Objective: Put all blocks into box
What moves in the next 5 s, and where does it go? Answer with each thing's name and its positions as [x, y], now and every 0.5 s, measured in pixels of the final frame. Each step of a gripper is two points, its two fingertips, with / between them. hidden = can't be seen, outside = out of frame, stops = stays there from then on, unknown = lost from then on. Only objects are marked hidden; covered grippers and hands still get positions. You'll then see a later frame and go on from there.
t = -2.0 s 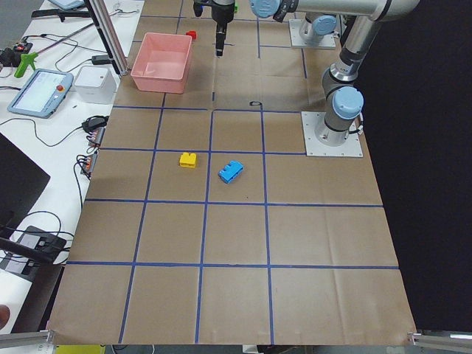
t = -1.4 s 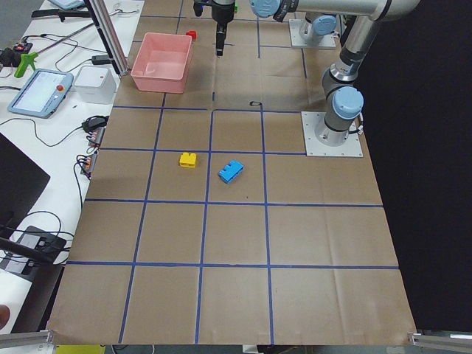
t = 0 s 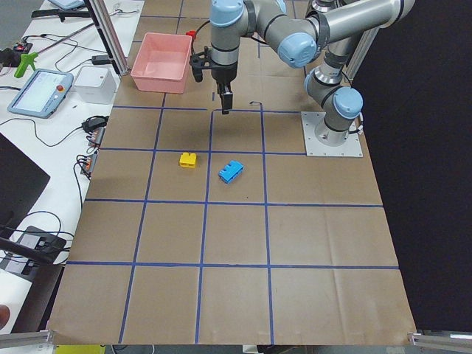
blue block: [231, 171] [231, 171] [231, 171] [231, 171] [231, 171] [231, 171] [231, 171] [230, 171] [230, 171] [225, 165] [217, 156]
green block: hidden hidden [232, 7] [232, 7] [232, 7] [232, 7] [232, 7] hidden hidden hidden [167, 16]
robot's left gripper: [225, 114]/[220, 95] [237, 133]/[223, 115] [244, 137]/[224, 125] [244, 152]/[224, 142] [239, 168]/[221, 158] [238, 175]/[221, 166] [238, 178]/[221, 169] [235, 179]/[221, 171] [232, 178]/[221, 171] [230, 175]/[219, 169] [219, 166]/[208, 158]
robot's right gripper: outside outside outside [230, 3]/outside [229, 7]/outside [231, 10]/[231, 3] [233, 11]/[232, 6] [230, 6]/[230, 1] outside outside [168, 23]/[168, 18]

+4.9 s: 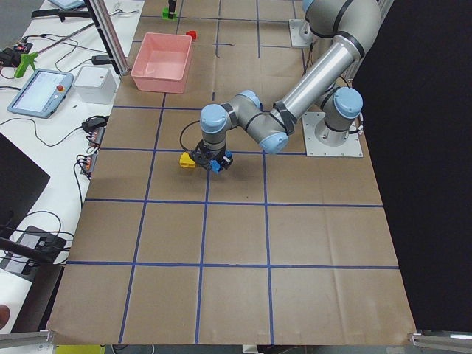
blue block: [221, 161] [202, 133] [192, 105] [181, 77] [173, 70] [165, 64] [159, 68] [153, 72] hidden hidden hidden
green block: [169, 13] [156, 31] [160, 52] [164, 72] [164, 73] [164, 74] [165, 73] [165, 73] hidden hidden hidden
red block: [191, 35] [191, 35] hidden hidden hidden hidden hidden [191, 35] [187, 25] [182, 13] [176, 7]
robot's left gripper: [222, 169]/[211, 161] [201, 142]/[192, 131] [193, 106]/[187, 94] [177, 85]/[175, 74] [162, 65]/[162, 55] [161, 70]/[162, 61] [155, 69]/[156, 57] [155, 55]/[156, 41] [162, 61]/[164, 47] [175, 92]/[174, 76] [177, 133]/[175, 115]
robot's right gripper: [171, 18]/[171, 12] [157, 37]/[158, 32] [152, 29]/[154, 20] [167, 9]/outside [184, 15]/[186, 6] [188, 30]/[189, 21] [186, 35]/[188, 27] [190, 40]/[191, 32] [192, 40]/[193, 34] [188, 30]/[188, 27] [179, 10]/[179, 6]

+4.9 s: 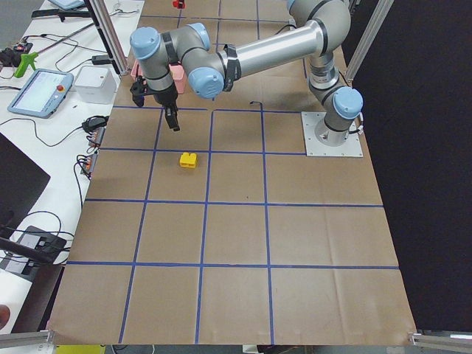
yellow block: [188, 160] [188, 160] [188, 160] [188, 160] [186, 154] [182, 143] [178, 133] [171, 95] hidden hidden hidden
red block: [178, 4] [166, 24] [168, 41] [177, 55] hidden hidden hidden [180, 57] stops
robot's left gripper: [178, 128]/[176, 110] [178, 153]/[178, 136] [182, 164]/[185, 148] [184, 169]/[188, 153] [186, 167]/[189, 156] [181, 164]/[185, 153] [175, 138]/[179, 126] [169, 110]/[170, 98] [165, 62]/[162, 52] [157, 60]/[154, 51] [155, 71]/[151, 59]
robot's right gripper: [180, 10]/[181, 6] [167, 29]/[168, 26] [155, 44]/[156, 38] [153, 39]/[154, 27] [171, 15]/[171, 1] outside [226, 2]/outside outside stops

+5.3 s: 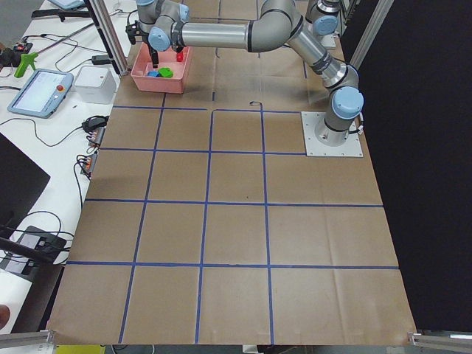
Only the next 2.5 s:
robot's left gripper: [155, 68]/[151, 55] [169, 53]/[165, 40] [193, 44]/[193, 30] [216, 55]/[218, 39] [224, 58]/[227, 42] [223, 56]/[225, 41]

